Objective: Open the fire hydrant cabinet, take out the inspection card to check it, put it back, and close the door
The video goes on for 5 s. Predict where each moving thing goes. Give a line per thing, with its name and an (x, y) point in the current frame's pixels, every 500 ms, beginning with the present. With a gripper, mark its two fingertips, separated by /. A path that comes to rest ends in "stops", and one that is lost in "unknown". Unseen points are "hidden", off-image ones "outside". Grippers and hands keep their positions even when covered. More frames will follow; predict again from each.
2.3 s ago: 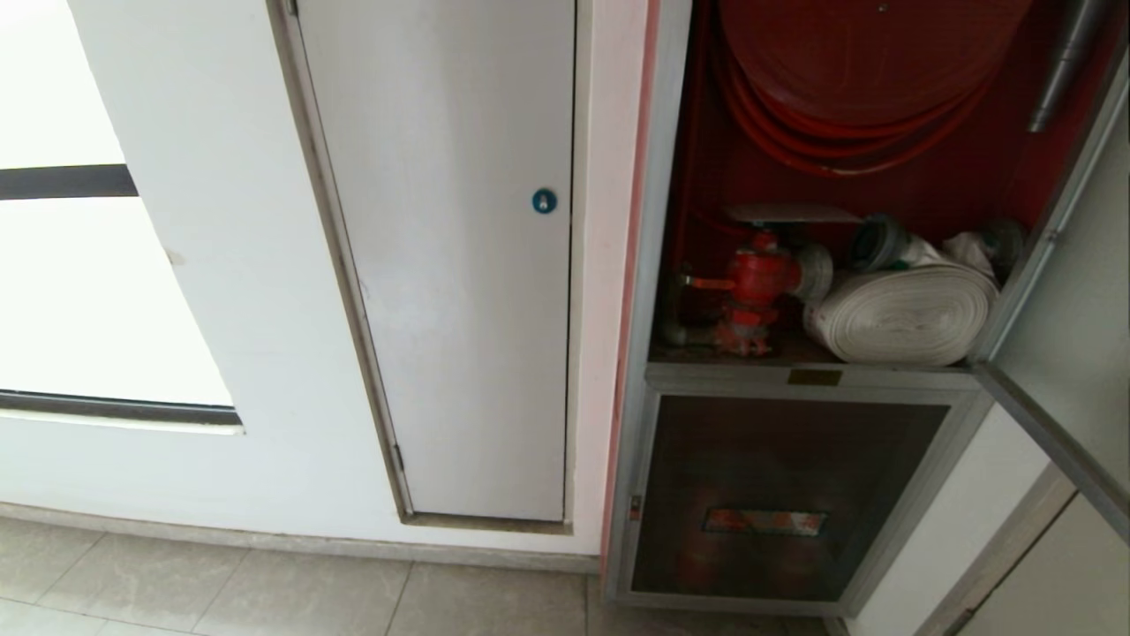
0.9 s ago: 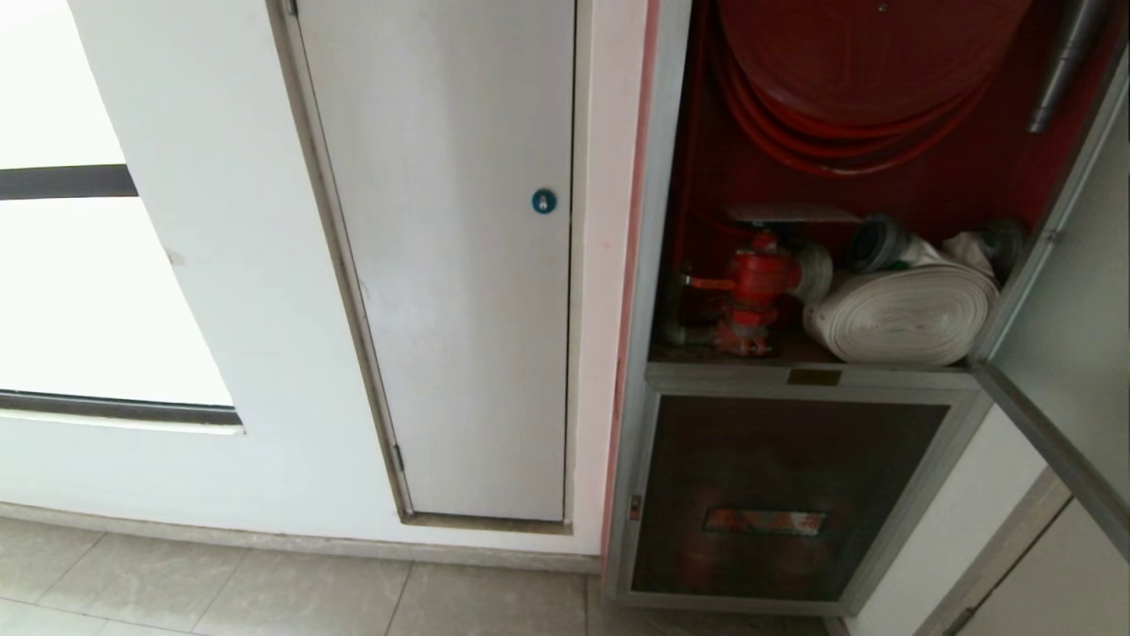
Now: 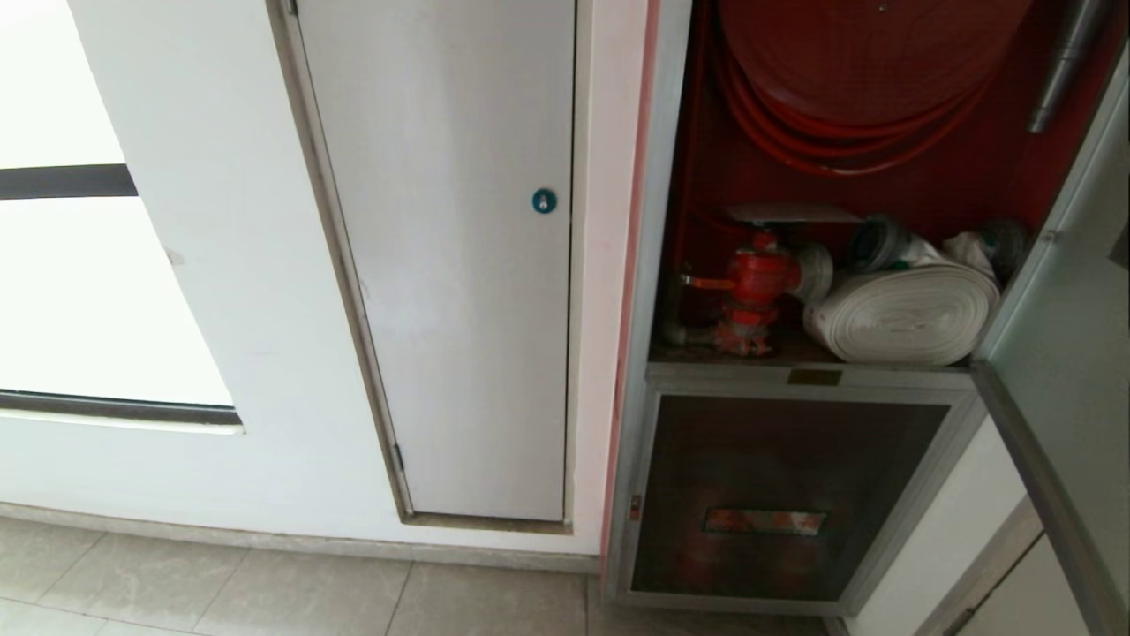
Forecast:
metal-framed frosted glass cabinet door: (1073, 339) (1052, 319) (1030, 299) (962, 235) (912, 199) (895, 190) stops
black gripper with white tips: outside outside (1079, 260)/(1077, 269) (926, 235)/(924, 244) (823, 215)/(821, 224) (811, 231)/(809, 240) (834, 269)/(834, 279) (858, 307)/(858, 317) (933, 391)/(930, 405) outside outside

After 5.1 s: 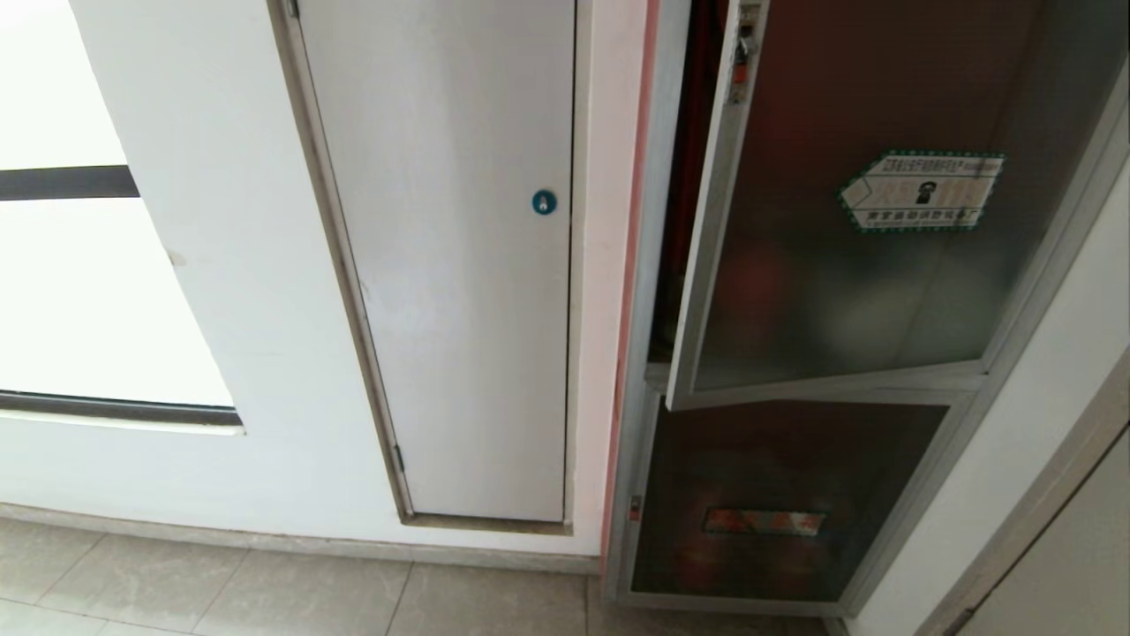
metal-framed frosted glass cabinet door: (888, 186) (888, 186) (888, 186) (888, 186) (901, 192) (925, 205) (949, 218) (977, 253) (1006, 313) (1031, 385) (1031, 385)

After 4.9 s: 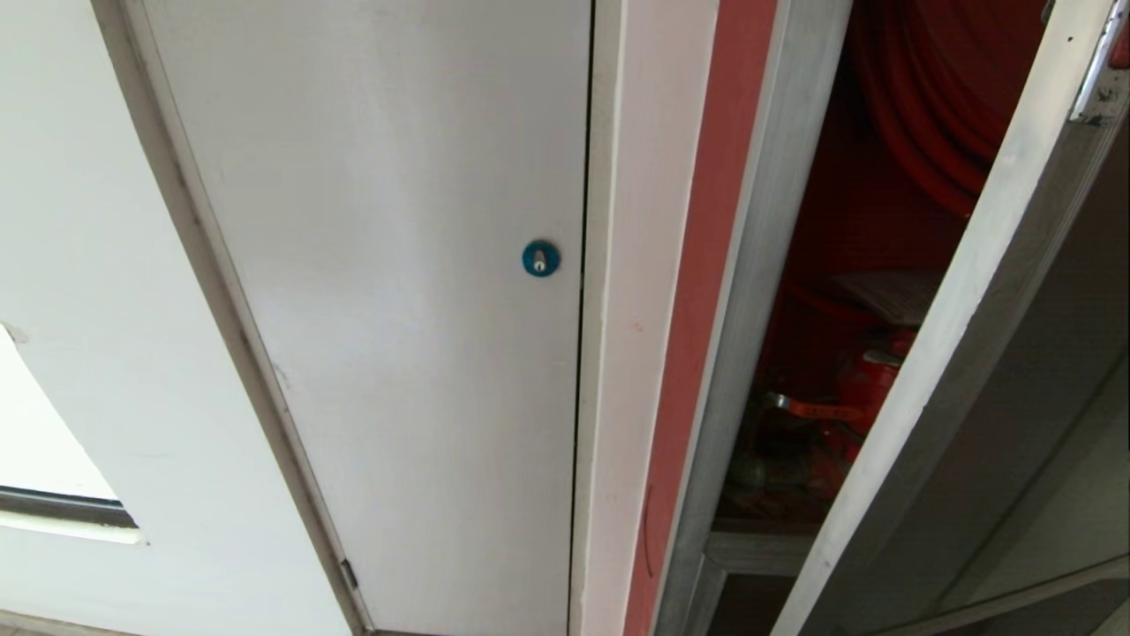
metal-framed frosted glass cabinet door: (1031, 385) (1031, 385) (1031, 385) (1031, 385) (1031, 385) (1031, 385) (1031, 385) (1031, 385) (1008, 331) (987, 305) (968, 287)
black gripper with white tips: outside outside outside outside outside outside outside (1061, 290)/(1058, 309) (953, 256)/(950, 271) (888, 231)/(884, 244) (839, 211)/(836, 224)

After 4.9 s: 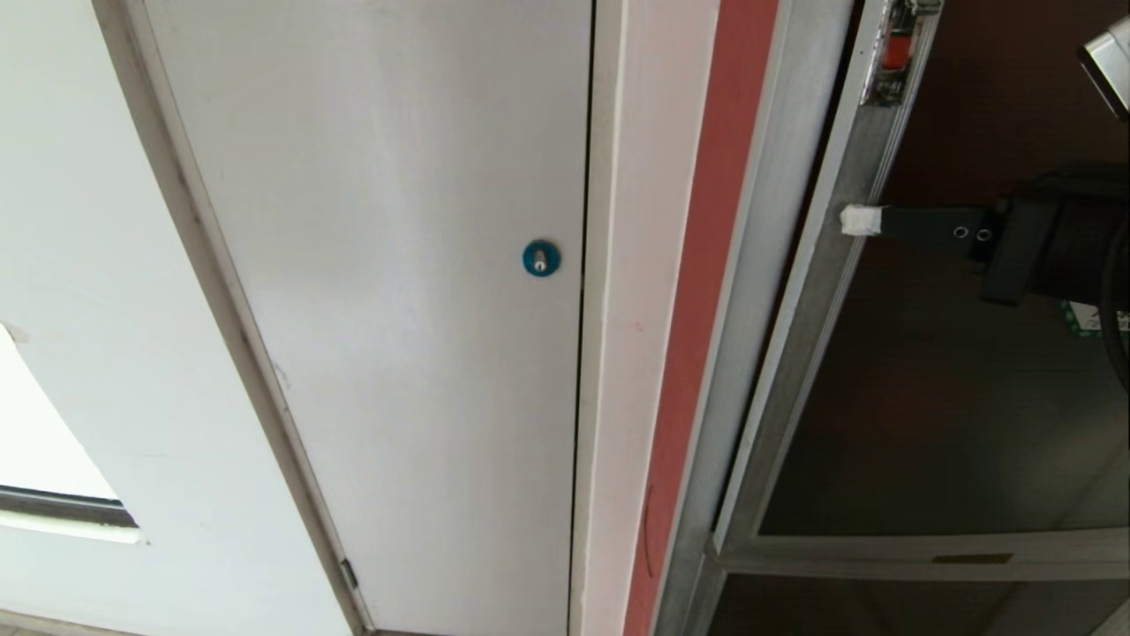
black gripper with white tips: (846, 214)/(842, 226) (821, 205)/(819, 217) (812, 203)/(810, 216) (816, 203)/(814, 216) (837, 205)/(835, 218) (865, 173)/(863, 187) (890, 72)/(889, 88) (909, 3)/(907, 14) (900, 0)/(898, 0) (878, 0)/(876, 3) (869, 0)/(867, 10)

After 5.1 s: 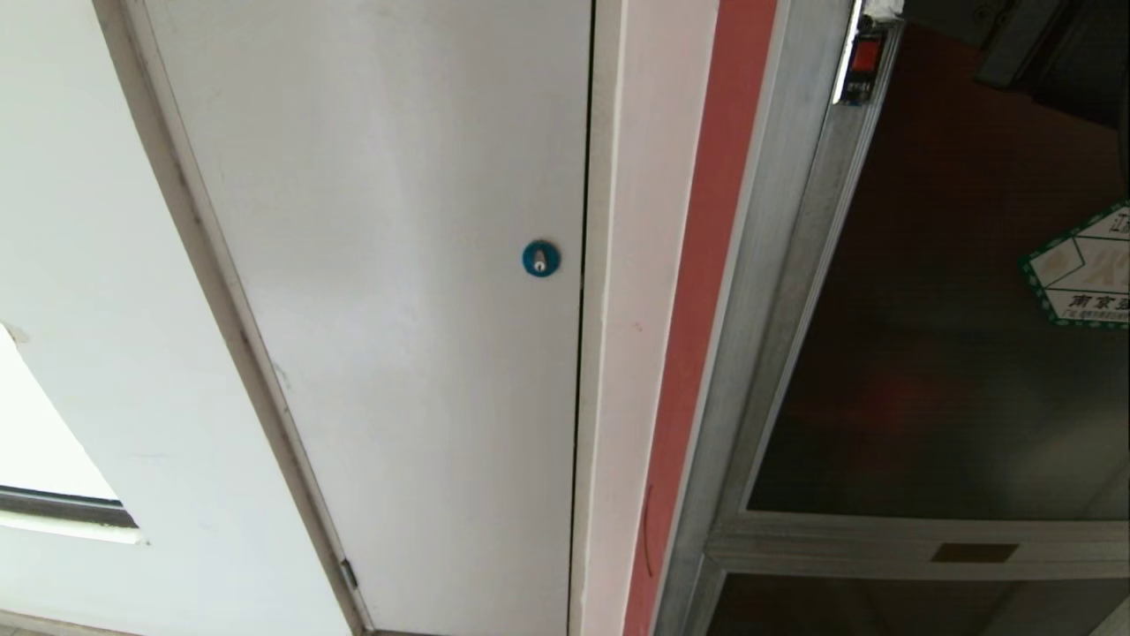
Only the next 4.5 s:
black gripper with white tips: (867, 0)/(865, 12) (863, 13)/(860, 25) (859, 21)/(856, 33) (855, 32)/(851, 44) (856, 32)/(853, 44) (893, 0)/(892, 12) outside outside outside outside

